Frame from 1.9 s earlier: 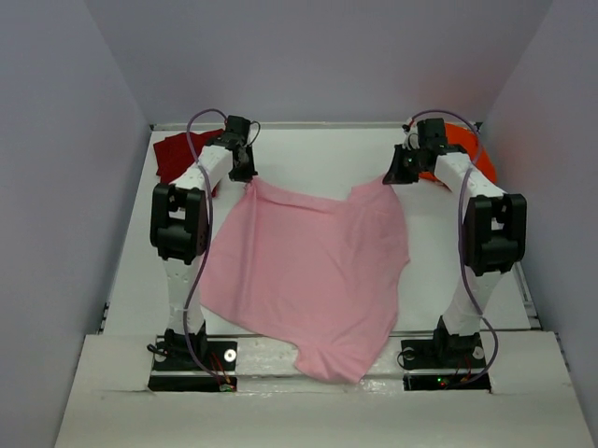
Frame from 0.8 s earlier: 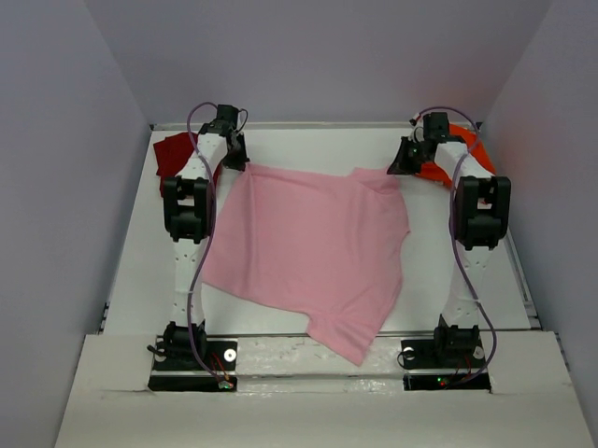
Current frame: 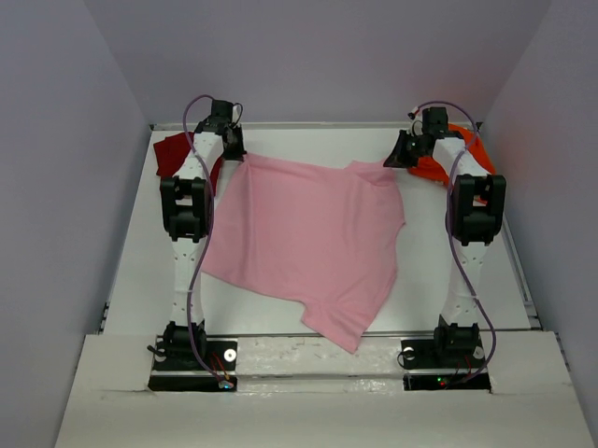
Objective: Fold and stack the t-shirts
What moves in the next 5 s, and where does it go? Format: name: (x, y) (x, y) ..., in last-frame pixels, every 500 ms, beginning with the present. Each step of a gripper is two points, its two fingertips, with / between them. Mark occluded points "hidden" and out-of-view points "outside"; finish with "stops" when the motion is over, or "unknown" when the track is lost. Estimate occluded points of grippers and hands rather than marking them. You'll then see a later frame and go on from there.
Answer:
left gripper: (241, 161)/(244, 159) (234, 160)/(251, 157) (227, 159)/(253, 153) (222, 153)/(249, 147) (238, 144)/(263, 151) (228, 147)/(248, 159) (227, 150)/(243, 163) (234, 153)/(247, 163) (234, 157)/(244, 165) (234, 160)/(244, 168) (235, 162)/(245, 170)

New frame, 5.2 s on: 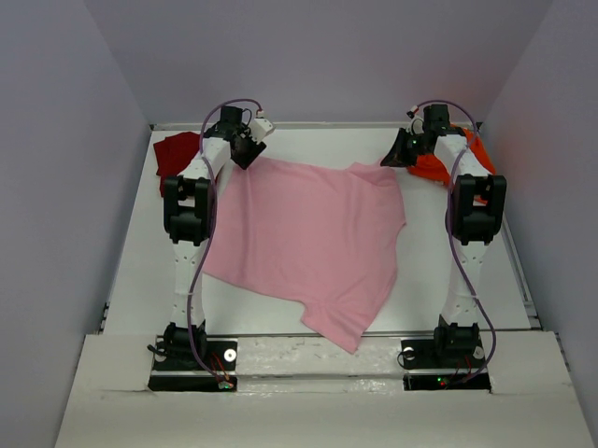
pink t-shirt: (308, 236) (308, 236) (308, 236) (308, 236) (306, 236) (303, 233) (306, 232) (306, 236) (306, 243) (304, 250) (300, 254)
left gripper: (235, 162)/(245, 170) (229, 156)/(240, 163) (229, 156)/(240, 163) (233, 159)/(238, 162) (235, 160)/(238, 161) (234, 153)/(237, 153) (243, 151)/(246, 151) (243, 155)/(246, 155) (242, 158)/(245, 158) (235, 162)/(239, 162) (230, 167)/(234, 167)
right gripper: (380, 164)/(382, 166) (379, 164)/(381, 166) (379, 164)/(381, 166) (379, 164)/(381, 166) (379, 164)/(381, 165) (380, 164)/(382, 166) (381, 165)/(383, 166) (380, 177)/(382, 179) (378, 194)/(380, 195) (376, 216)/(378, 218) (366, 242)/(368, 244)

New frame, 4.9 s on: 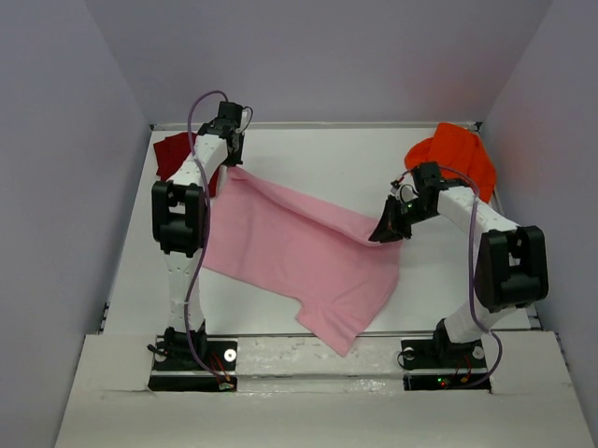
pink t-shirt: (300, 254) (299, 256) (299, 256) (300, 256) (300, 256) (300, 256) (300, 256) (301, 257) (306, 260) (315, 264) (319, 256)
left gripper: (231, 166)/(235, 166) (228, 170)/(232, 170) (228, 170)/(232, 170) (221, 170)/(250, 175) (221, 167)/(252, 172) (226, 181)/(264, 188) (234, 191)/(274, 201) (237, 200)/(275, 211) (239, 211)/(276, 219) (249, 224)/(283, 229) (249, 229)/(283, 230)
right gripper: (368, 239)/(370, 241) (358, 255)/(360, 257) (359, 259)/(361, 261) (349, 242)/(377, 255) (363, 231)/(365, 232) (359, 235)/(361, 237) (359, 244)/(360, 246) (363, 243)/(365, 245) (368, 233)/(370, 235) (369, 221)/(371, 223) (368, 205)/(370, 206)

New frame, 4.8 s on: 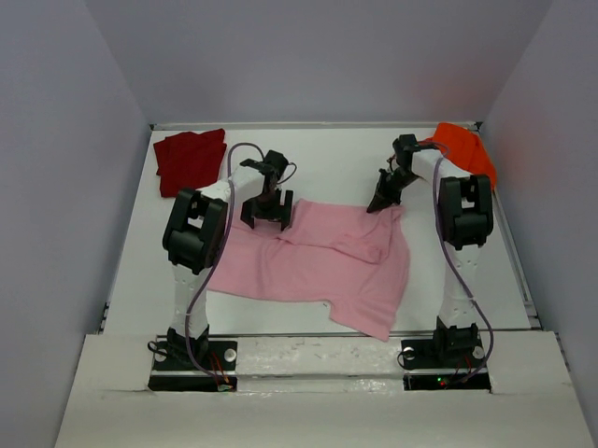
pink t-shirt: (316, 260) (323, 249) (324, 245) stops
left gripper: (249, 228)/(283, 231) (249, 231)/(283, 229) (243, 214)/(279, 211) (236, 202)/(275, 197) (229, 203)/(275, 194) (241, 209)/(283, 203) (254, 214)/(290, 212) (257, 213)/(292, 211) (258, 213)/(293, 211) stops
right gripper: (366, 211)/(368, 213) (370, 195)/(372, 197) (368, 186)/(378, 192) (369, 182)/(385, 191) (375, 188)/(390, 198) (369, 197)/(378, 203) (364, 206)/(366, 208) (357, 211)/(359, 213) (353, 221)/(355, 222) (360, 232)/(362, 234) (360, 229)/(361, 231)

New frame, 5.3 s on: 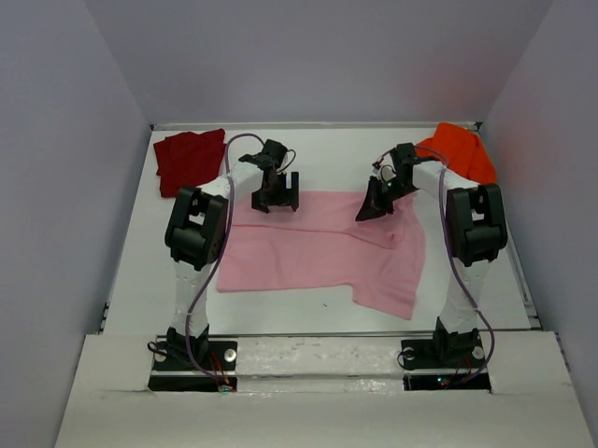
right gripper: (355, 219)/(357, 221) (359, 241)/(361, 243) (358, 245)/(360, 247) (354, 237)/(356, 238) (358, 248)/(360, 250) (358, 232)/(360, 234) (364, 211)/(366, 213) (389, 210)/(391, 212) (409, 209)/(411, 211) (413, 190)/(415, 192) (399, 185)/(401, 187)

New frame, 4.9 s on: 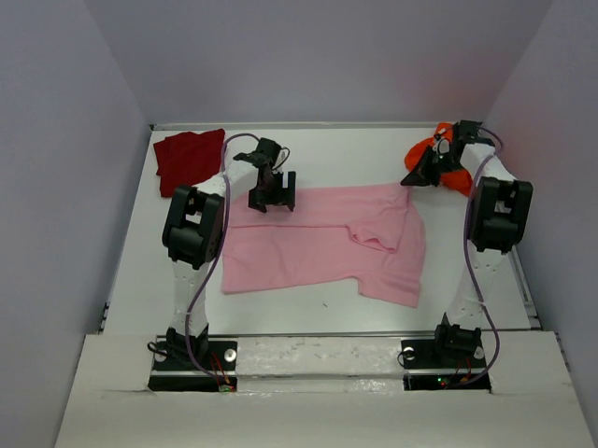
left gripper: (259, 212)/(292, 211) (258, 211)/(292, 210) (256, 210)/(291, 209) (225, 217)/(271, 208) (209, 269)/(259, 251) (204, 292)/(248, 265) (201, 296)/(241, 263) (206, 301)/(242, 270) (208, 299)/(244, 267) (210, 297)/(244, 267) (213, 294)/(244, 268)
right gripper: (400, 183)/(402, 185) (398, 190)/(400, 192) (401, 182)/(403, 184) (404, 197)/(406, 199) (397, 235)/(409, 247) (401, 253)/(417, 272) (411, 259)/(429, 279) (412, 267)/(428, 287) (405, 280)/(417, 295) (405, 287)/(412, 294) (406, 290)/(408, 293)

